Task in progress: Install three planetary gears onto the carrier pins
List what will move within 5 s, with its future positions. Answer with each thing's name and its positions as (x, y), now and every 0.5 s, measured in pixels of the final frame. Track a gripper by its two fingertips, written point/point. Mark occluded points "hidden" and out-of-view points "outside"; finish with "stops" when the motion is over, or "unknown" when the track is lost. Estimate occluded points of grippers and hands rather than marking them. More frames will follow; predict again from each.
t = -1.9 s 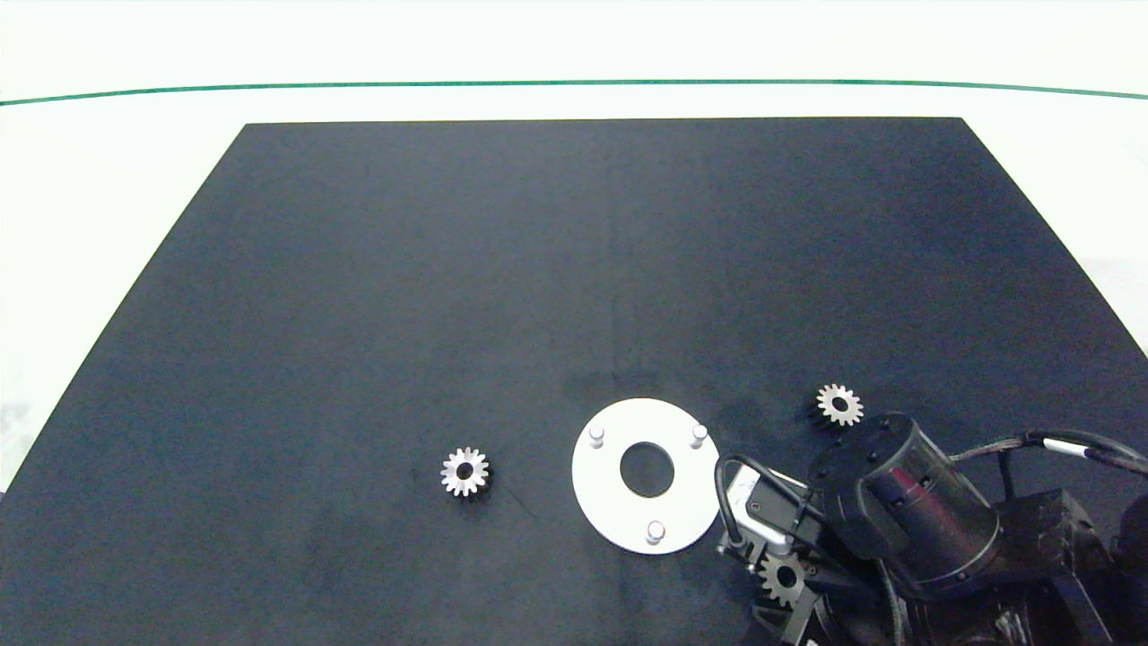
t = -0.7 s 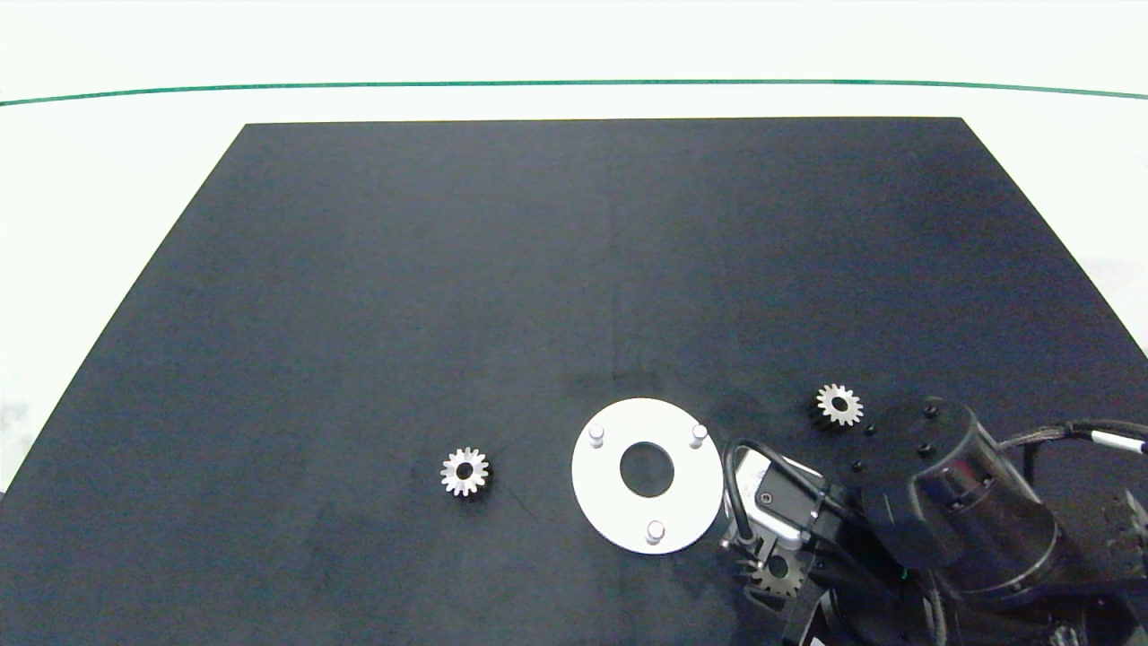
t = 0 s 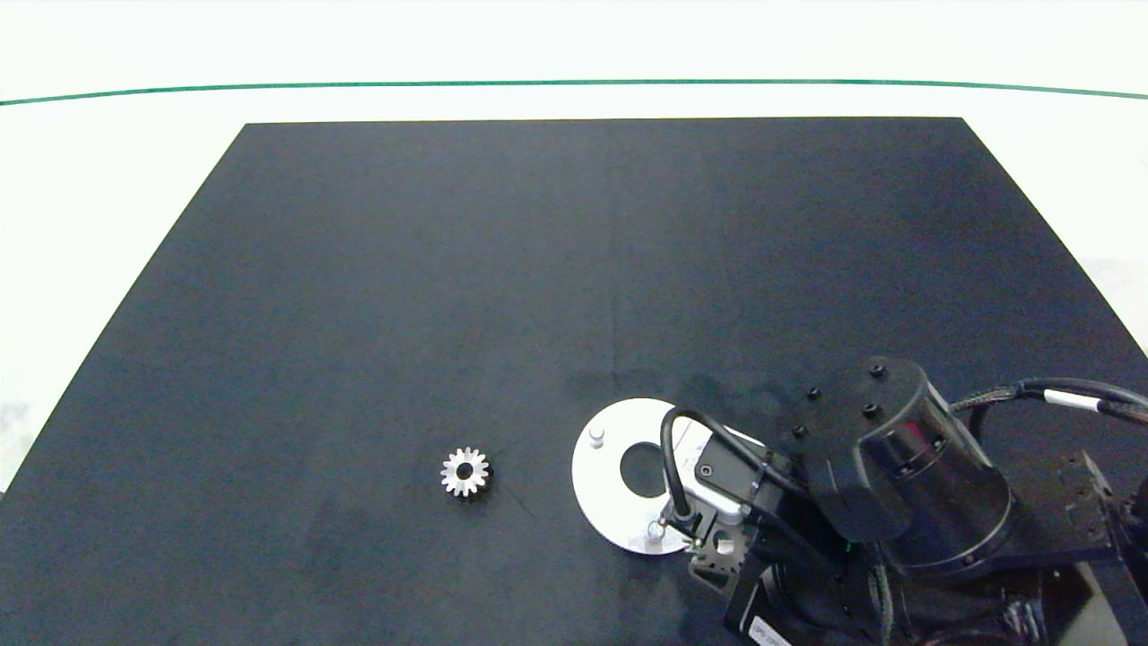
small silver gear: (725, 547) (680, 536) (657, 533) stops
robot's right gripper: (707, 547)/(718, 524) (669, 538)/(680, 516) (648, 538)/(660, 516) (624, 583)/(682, 474) (627, 579)/(685, 471) (786, 493)/(864, 401) (884, 457)/(977, 407) (827, 432)/(911, 390) (802, 424)/(872, 387) (806, 420)/(864, 389) (805, 412)/(850, 389)

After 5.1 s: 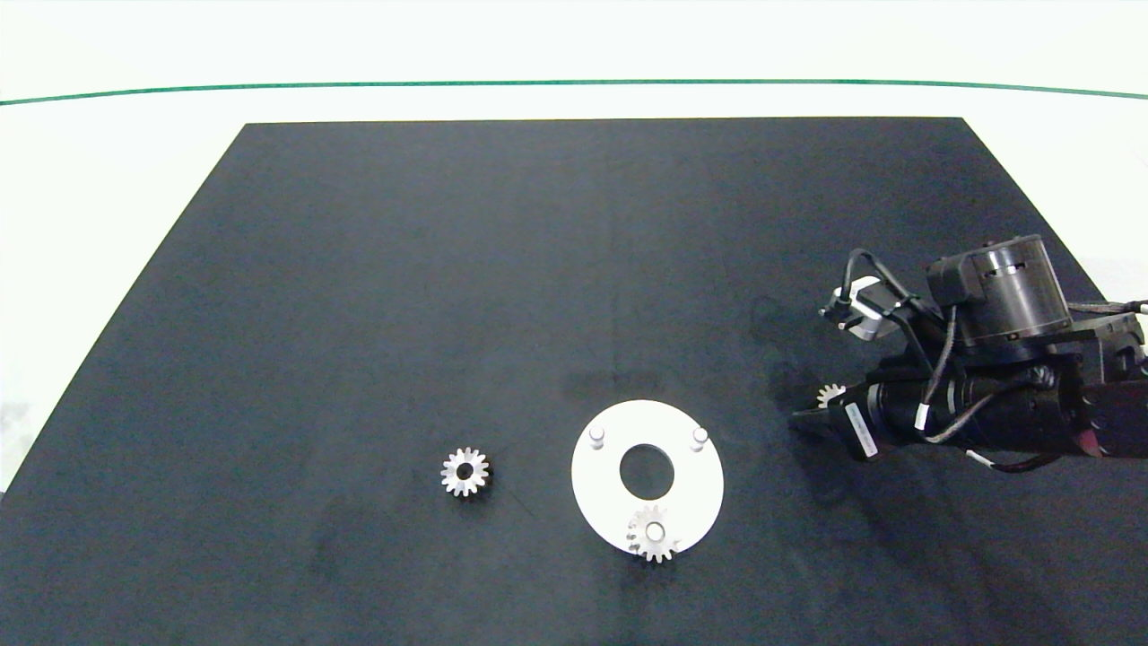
small silver gear: (838, 407) (837, 407) (835, 410) (817, 417) (769, 423) (722, 429) (703, 431) stops
robot's left gripper: outside outside outside outside outside outside outside outside outside outside (280, 463)/(366, 554)
robot's right gripper: (805, 411)/(848, 389) (812, 408)/(844, 392) (819, 407)/(839, 397) (803, 434)/(819, 421) (731, 460)/(747, 440) (701, 441)/(717, 424) (694, 432)/(709, 416) (662, 456)/(730, 388) (659, 456)/(729, 388) (770, 420)/(860, 347) (1109, 444)/outside

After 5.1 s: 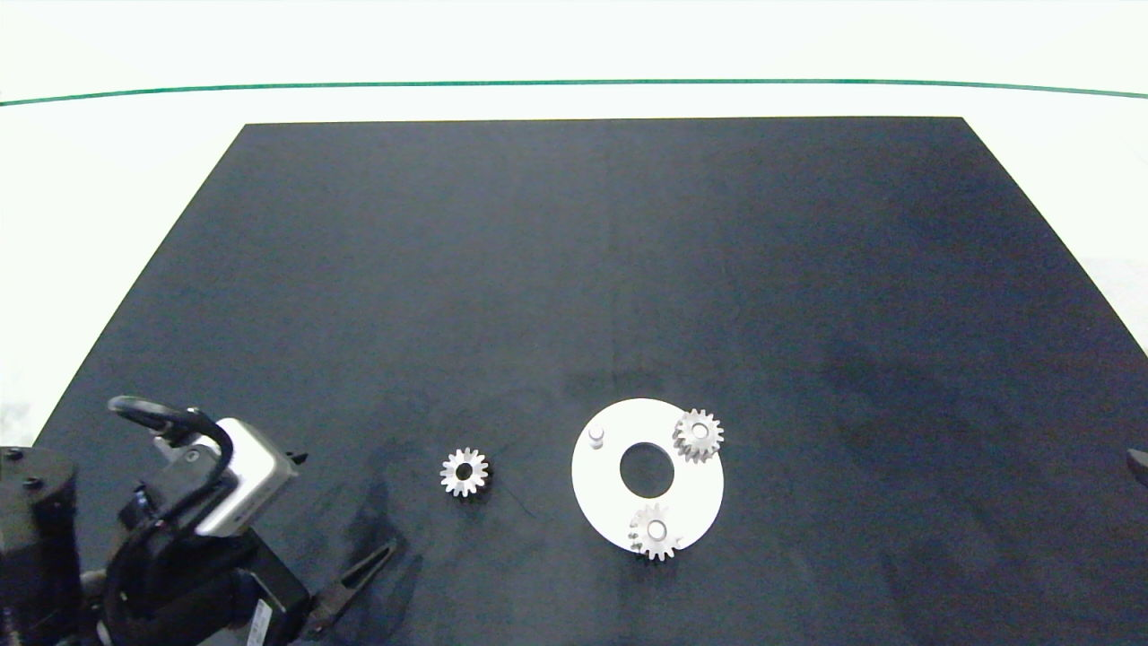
small silver gear: (465, 474) (465, 474) (465, 474) (465, 474) (465, 474) (465, 474) (465, 474) (464, 472) (463, 470) (478, 469) (511, 452)
robot's left gripper: (307, 466)/(389, 553) (358, 478)/(428, 569) (385, 457)/(455, 545) (412, 452)/(480, 537) (428, 447)/(488, 518) (441, 451)/(490, 508) (448, 459)/(486, 504) (454, 465)/(481, 497) (459, 470)/(476, 491) (471, 478)/(480, 490) (514, 480)/(523, 493)
robot's right gripper: (1144, 448)/outside outside outside outside outside outside (1141, 480)/outside (1096, 525)/outside (1083, 539)/outside stops

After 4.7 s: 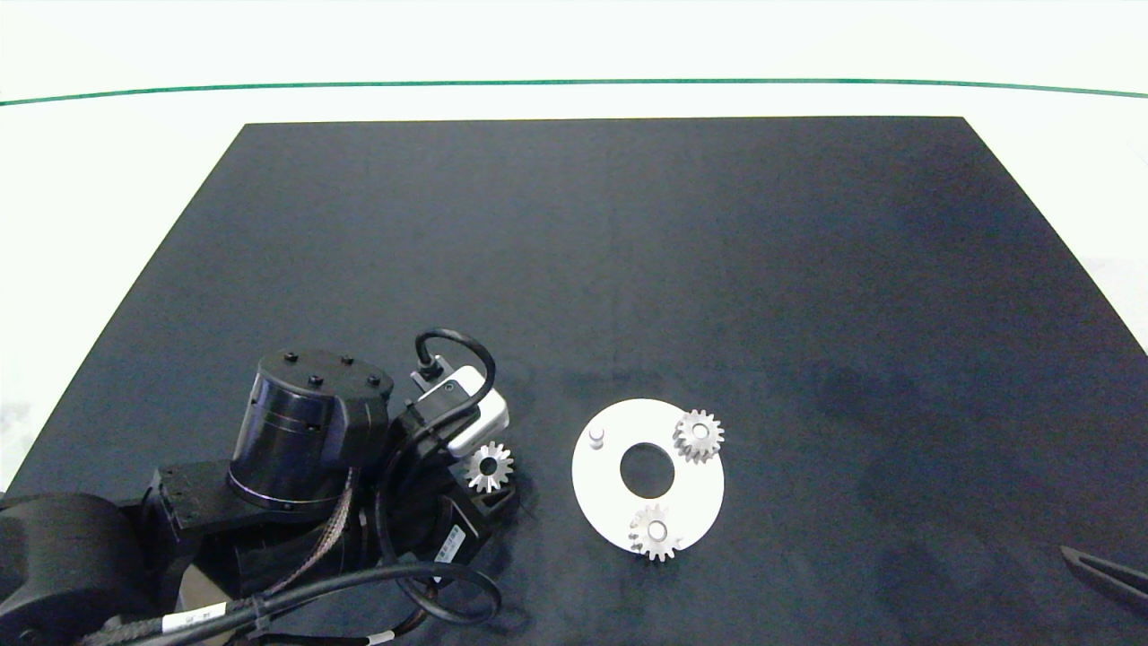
small silver gear: (490, 468) (530, 437) (570, 422) (593, 425) (611, 430) (618, 434) (610, 427) (603, 423) (601, 425) (599, 427) (596, 434)
robot's left gripper: (491, 472)/(500, 484) (527, 456)/(537, 469) (567, 418)/(577, 430) (593, 429)/(603, 442) (610, 429)/(620, 442) (616, 433)/(625, 446) (612, 429)/(621, 442) (598, 426)/(607, 438) (594, 428)/(603, 440) (567, 397)/(632, 485) (568, 395)/(633, 484)
robot's right gripper: (1080, 544)/outside (1080, 541)/outside (1081, 535)/outside (1088, 522)/outside stops

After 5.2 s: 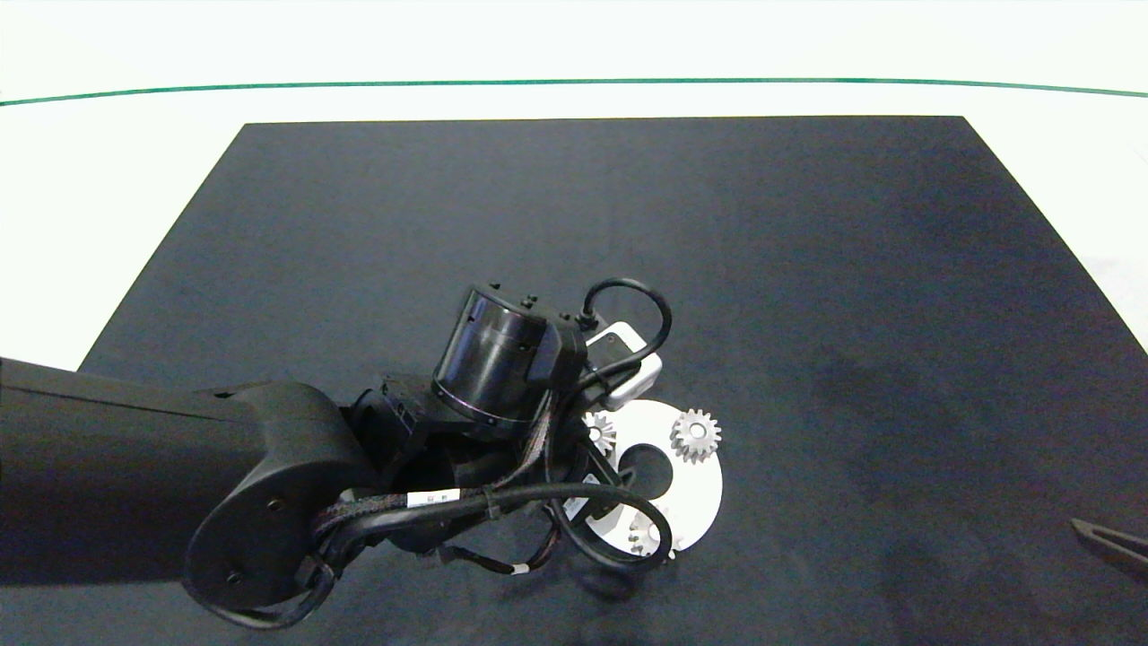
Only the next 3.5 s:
robot's left gripper: (567, 394)/(633, 483) (378, 300)/(463, 367) outside/(114, 352) outside outside outside outside outside
robot's right gripper: (1090, 517)/outside (1132, 467)/outside outside outside outside outside outside outside

